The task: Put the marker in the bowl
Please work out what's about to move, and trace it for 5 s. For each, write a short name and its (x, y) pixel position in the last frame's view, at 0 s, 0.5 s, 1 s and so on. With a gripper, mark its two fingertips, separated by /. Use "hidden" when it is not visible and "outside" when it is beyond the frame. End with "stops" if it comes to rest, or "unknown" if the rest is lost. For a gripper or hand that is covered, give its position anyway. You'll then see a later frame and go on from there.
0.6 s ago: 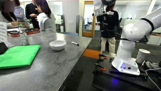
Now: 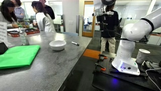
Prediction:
black and white marker: (75, 43) (75, 43) (75, 43) (75, 43) (75, 43) (75, 43) (76, 43) (72, 39) (68, 35) (63, 39) (60, 42)
gripper: (102, 32)/(102, 34) (98, 31)/(97, 34) (87, 35)/(83, 36) (79, 39)/(75, 40) (76, 40)/(72, 42) (74, 42)/(72, 43) (73, 42)/(73, 43) (70, 38)/(69, 38) (65, 34)/(64, 34) (61, 38)/(59, 38) (56, 39)/(55, 39)

